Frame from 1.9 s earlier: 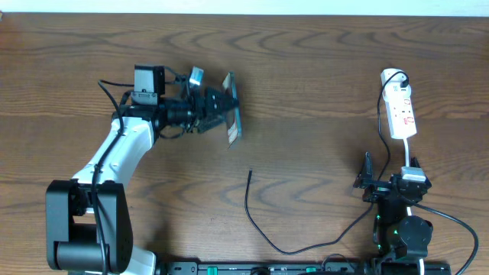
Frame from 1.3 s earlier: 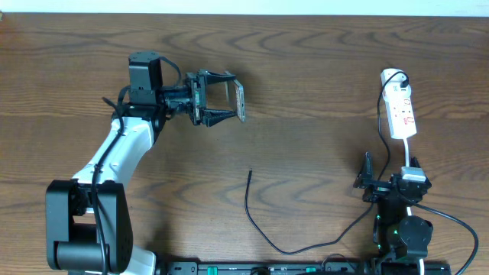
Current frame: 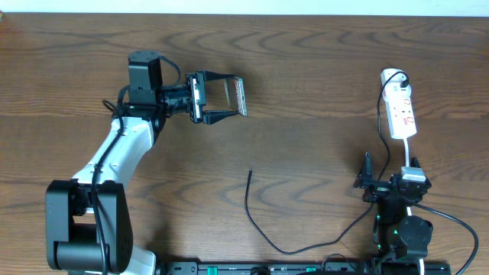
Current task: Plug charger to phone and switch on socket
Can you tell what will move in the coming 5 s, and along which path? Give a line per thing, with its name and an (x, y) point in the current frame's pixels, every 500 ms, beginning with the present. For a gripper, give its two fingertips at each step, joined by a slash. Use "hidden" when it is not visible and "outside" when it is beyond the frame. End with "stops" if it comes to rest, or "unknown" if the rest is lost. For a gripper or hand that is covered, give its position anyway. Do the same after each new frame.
Galaxy smartphone: (236, 95) (236, 96) (236, 96) (236, 96) (236, 96) (236, 96) (235, 92) (231, 83) (231, 78) (247, 81) (260, 83)
robot's left gripper: (236, 106)/(234, 78) (236, 107)/(234, 78) (236, 107)/(234, 78) (236, 107)/(234, 78) (236, 106)/(234, 78) (236, 106)/(234, 78) (235, 103)/(234, 76) (229, 92)/(231, 69) (230, 87)/(233, 66) (241, 88)/(246, 67) (256, 93)/(261, 71)
robot's right gripper: (368, 154)/(410, 159) (368, 154)/(410, 159) (368, 154)/(410, 159) (368, 154)/(410, 159) (368, 154)/(410, 159) (368, 154)/(410, 159) (365, 153)/(407, 158) (344, 157)/(382, 148) (323, 124)/(351, 110) (278, 116)/(300, 94) (269, 109)/(295, 88)

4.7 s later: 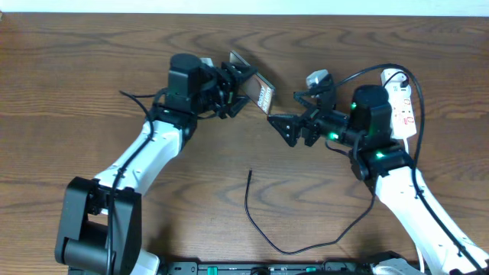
Galaxy smartphone: (253, 82) (265, 83) (277, 84) (287, 87) (296, 92) (303, 99) (319, 85) (290, 82) (263, 80) (256, 84) (255, 82)
robot's left gripper: (250, 92)/(255, 70) (262, 92)/(267, 70) (274, 94)/(279, 71) (287, 103)/(293, 80) (290, 105)/(297, 83) (292, 109)/(300, 78) (279, 98)/(288, 73) (244, 68)/(248, 46) (246, 68)/(248, 42) (252, 61)/(252, 49) (252, 57)/(252, 55)
robot's right gripper: (269, 117)/(292, 96) (270, 109)/(295, 89) (270, 116)/(296, 97) (277, 109)/(303, 93) (286, 105)/(297, 98) (295, 104)/(295, 104) (330, 89)/(330, 89) (294, 87)/(294, 87) (269, 83)/(269, 83) (260, 86)/(260, 86) (257, 86)/(257, 87)

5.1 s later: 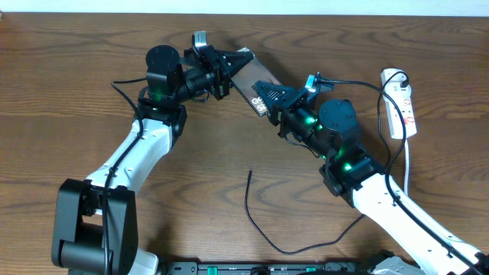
Galaxy smartphone: (255, 82) (254, 82) (254, 81) (219, 86) (184, 92) (169, 94) stops
robot's left gripper: (252, 57)/(252, 56) (251, 57)/(251, 56) (251, 56)/(251, 55) (239, 51)/(239, 50) (165, 58)/(165, 57) (170, 66)/(171, 67) stops
robot's right gripper: (257, 86)/(257, 87) (257, 88)/(257, 88) (254, 80)/(255, 100) (251, 79)/(257, 103) (241, 97)/(259, 107) (219, 139)/(248, 138) (220, 166)/(252, 164) (236, 172)/(267, 172) (233, 182)/(266, 182) (237, 179)/(267, 181) (242, 181)/(264, 183)

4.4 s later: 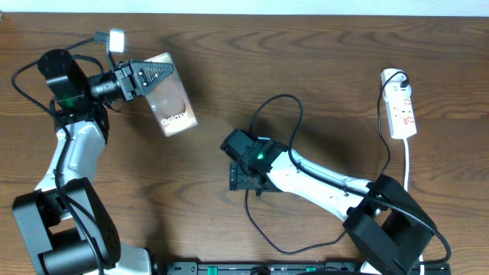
Galaxy smartphone: (169, 95) (169, 95) (169, 96) (170, 96) (170, 96) (170, 96) (170, 96) (169, 93) (167, 85) (165, 74) (166, 72)
black charger cable: (355, 222) (355, 222) (355, 222) (355, 222) (355, 222) (355, 223) (353, 223) (342, 217) (330, 205) (323, 192) (320, 186)
robot's left gripper: (171, 67)/(171, 67) (171, 68)/(171, 68) (171, 68)/(171, 68) (171, 68)/(171, 68) (171, 68)/(171, 68) (171, 68)/(171, 68) (171, 68)/(171, 68) (171, 67)/(171, 67) (163, 54)/(163, 54) (156, 37)/(156, 37) (160, 42)/(159, 42)
robot's right gripper: (237, 181)/(268, 182) (241, 180)/(264, 182) (249, 181)/(259, 182) (249, 180)/(257, 182) (250, 180)/(256, 181) (254, 180)/(254, 180) (251, 175)/(251, 175) (217, 161)/(217, 161) (209, 149)/(209, 149) (199, 126)/(199, 126) (199, 127)/(199, 127)

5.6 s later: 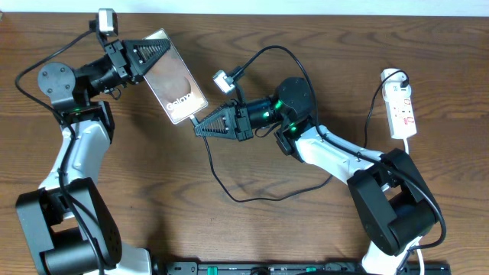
Galaxy smartphone: (172, 76) (172, 75) (170, 77) (170, 78) (170, 79) (170, 79) (174, 79) (177, 80) (180, 82) (181, 90) (163, 89)
robot's left gripper: (168, 44)/(168, 44) (168, 43)/(167, 43) (167, 45)/(166, 45) (167, 45)/(167, 45) (168, 47)/(168, 47) (168, 47)/(168, 47) (174, 48)/(174, 48) (175, 49)/(174, 49) (180, 51)/(180, 50) (188, 59)/(188, 59) (163, 57)/(163, 57)
robot's right gripper: (197, 131)/(197, 131) (197, 132)/(197, 132) (197, 133)/(197, 133) (197, 132)/(197, 132) (197, 132)/(197, 132) (197, 132)/(197, 132) (197, 133)/(197, 133) (196, 131)/(196, 131) (195, 129)/(195, 129) (195, 126)/(194, 119) (203, 130)/(202, 122)

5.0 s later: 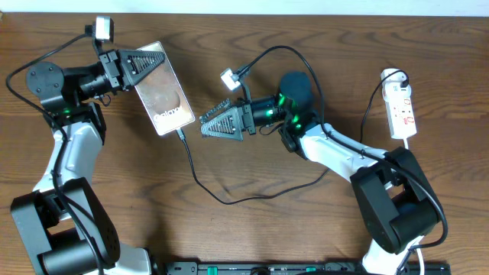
Galaxy smartphone: (163, 89) (164, 89) (167, 95) (178, 119) (178, 142) (175, 153) (175, 162) (175, 170) (175, 173) stops
black charger cable: (311, 183) (311, 183) (313, 186) (317, 201) (320, 214) (320, 217) (320, 220) (321, 224) (321, 226) stops
robot's left gripper: (163, 57)/(163, 57) (164, 59)/(164, 59) (168, 64)/(168, 64) (175, 91)/(175, 90) (171, 122)/(171, 121) (165, 137)/(166, 136) (166, 152)/(167, 151) (165, 154)/(170, 147) (163, 155)/(174, 142) (163, 158)/(177, 139) (165, 164)/(179, 144)
robot's right gripper: (203, 130)/(202, 122) (225, 141)/(246, 146) (255, 129)/(287, 130) (261, 130)/(294, 130) stops

